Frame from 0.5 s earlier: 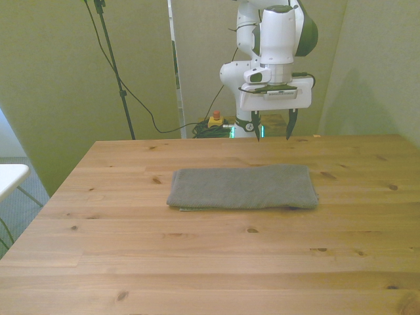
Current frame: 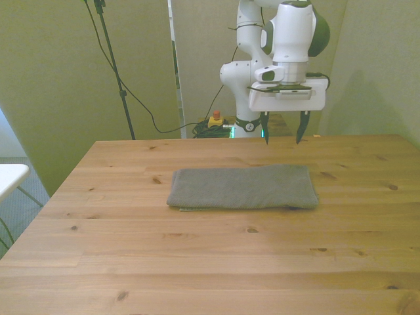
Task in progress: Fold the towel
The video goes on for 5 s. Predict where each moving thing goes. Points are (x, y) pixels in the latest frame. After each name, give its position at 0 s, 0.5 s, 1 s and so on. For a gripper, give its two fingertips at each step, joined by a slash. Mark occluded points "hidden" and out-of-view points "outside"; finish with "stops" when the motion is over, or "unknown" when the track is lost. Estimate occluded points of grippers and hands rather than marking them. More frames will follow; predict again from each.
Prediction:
gray towel: (243, 188) (243, 188) (243, 188) (243, 188) (241, 187) (237, 186) (232, 185) (224, 184) (212, 184) (200, 184) (196, 185)
gripper: (268, 141)/(295, 140) (297, 162)/(325, 169) (312, 175)/(336, 187) (287, 172)/(309, 187) (278, 171)/(299, 186) (282, 177)/(293, 184) (285, 175)/(287, 177) (255, 149)/(255, 149) (216, 145)/(217, 145) (193, 161)/(193, 161) (187, 164)/(190, 165)

